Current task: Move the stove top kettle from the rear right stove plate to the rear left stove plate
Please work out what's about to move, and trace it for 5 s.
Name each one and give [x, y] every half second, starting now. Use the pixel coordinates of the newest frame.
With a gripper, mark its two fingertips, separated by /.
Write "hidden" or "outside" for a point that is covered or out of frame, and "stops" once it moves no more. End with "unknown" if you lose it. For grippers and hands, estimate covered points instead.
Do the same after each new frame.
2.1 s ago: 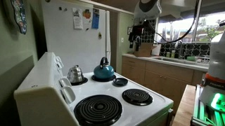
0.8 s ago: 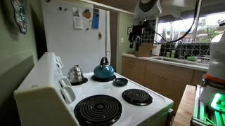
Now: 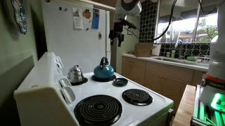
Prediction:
gripper: [119, 47]/[112, 46] [103, 45]/[96, 45] [99, 46]/[93, 46] [94, 49]/[86, 49] [89, 60]/[80, 58] [88, 66]/[78, 64] [83, 67]/[73, 66] [83, 68]/[76, 70] [80, 64]/[73, 67] stops

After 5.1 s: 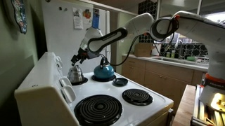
silver gooseneck kettle: [75, 75] [75, 75] [75, 75] [75, 75] [75, 75] [75, 75] [76, 75] [76, 74] [75, 73] [75, 72] [73, 69]
gripper: [80, 63]/[73, 65] [79, 65]/[72, 67] [77, 66]/[74, 67] [77, 66]/[73, 67] [77, 66]/[73, 67] [77, 67]/[74, 68] [77, 66]/[74, 67] [77, 65]/[74, 66] [77, 64]/[74, 65] [76, 64]/[73, 65] [74, 60]/[71, 61]

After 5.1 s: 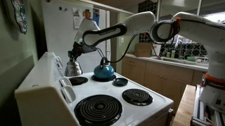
silver gooseneck kettle: [73, 69] [73, 67] [75, 67] [81, 64] [85, 63] [90, 65] [94, 67] [94, 73] [95, 81] [95, 86] [97, 90]
gripper: [74, 60]/[71, 61] [74, 58]/[70, 59] [76, 57]/[72, 58] [81, 54]/[78, 55] [84, 52]/[82, 53] [93, 55]/[91, 55] [95, 55]/[94, 56] [95, 60]/[94, 61] [93, 68]/[92, 70] [92, 70]/[92, 72] [94, 74]/[94, 76]

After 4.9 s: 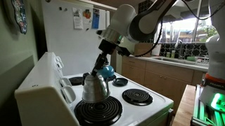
silver gooseneck kettle: [96, 89] [98, 92] [99, 94] [99, 96] [100, 98] [100, 98] stops
gripper: [93, 73]/[93, 75] [96, 76]/[96, 79] [97, 79]/[97, 82] [97, 81]/[97, 84] [97, 81]/[97, 85] [97, 82]/[96, 85] [98, 83]/[98, 86] [100, 83]/[100, 89] [101, 77]/[101, 84] [108, 60]/[104, 62] [120, 49]/[118, 47]

